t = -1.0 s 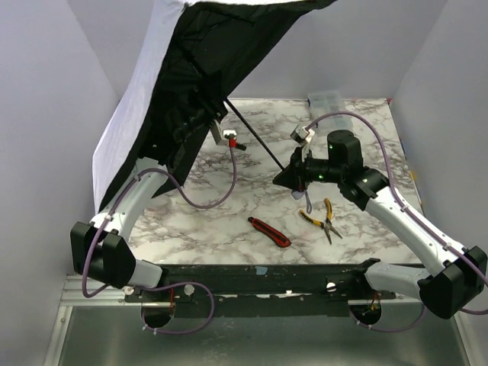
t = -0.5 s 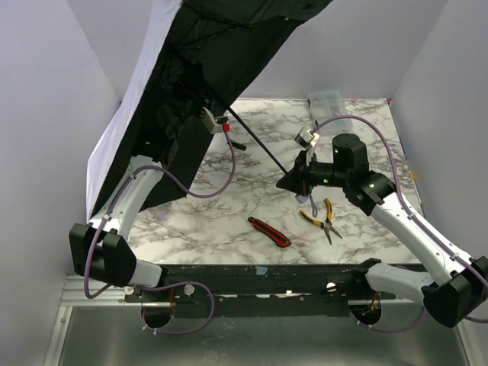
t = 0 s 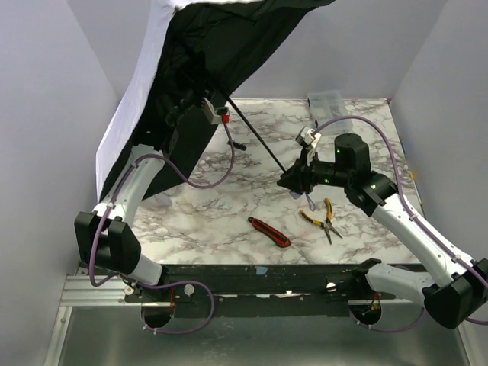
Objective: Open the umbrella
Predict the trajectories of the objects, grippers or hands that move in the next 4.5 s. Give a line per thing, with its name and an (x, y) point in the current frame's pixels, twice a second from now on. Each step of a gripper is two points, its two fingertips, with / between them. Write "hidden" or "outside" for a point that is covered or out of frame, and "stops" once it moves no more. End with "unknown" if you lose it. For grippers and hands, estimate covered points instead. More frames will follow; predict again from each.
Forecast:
lavender umbrella with black lining: (192, 78) (233, 106) (258, 122) (262, 124) (259, 105) (260, 115) (273, 140) (276, 145) stops
robot's left gripper: (201, 53)/(201, 56) (234, 71)/(233, 73) (254, 93)/(253, 94) (263, 78)/(255, 89) (244, 121)/(242, 143) (222, 182)/(225, 216) (192, 224)/(195, 257) (184, 229)/(188, 261) (161, 215)/(180, 241) (132, 209)/(160, 226)
robot's right gripper: (276, 182)/(280, 177) (262, 165)/(270, 152) (261, 154)/(262, 152) (260, 145)/(260, 144) (254, 130)/(255, 130) (255, 135)/(256, 135) (259, 157)/(260, 156) (267, 182)/(279, 170) (294, 216)/(307, 191) (330, 222)/(351, 194)

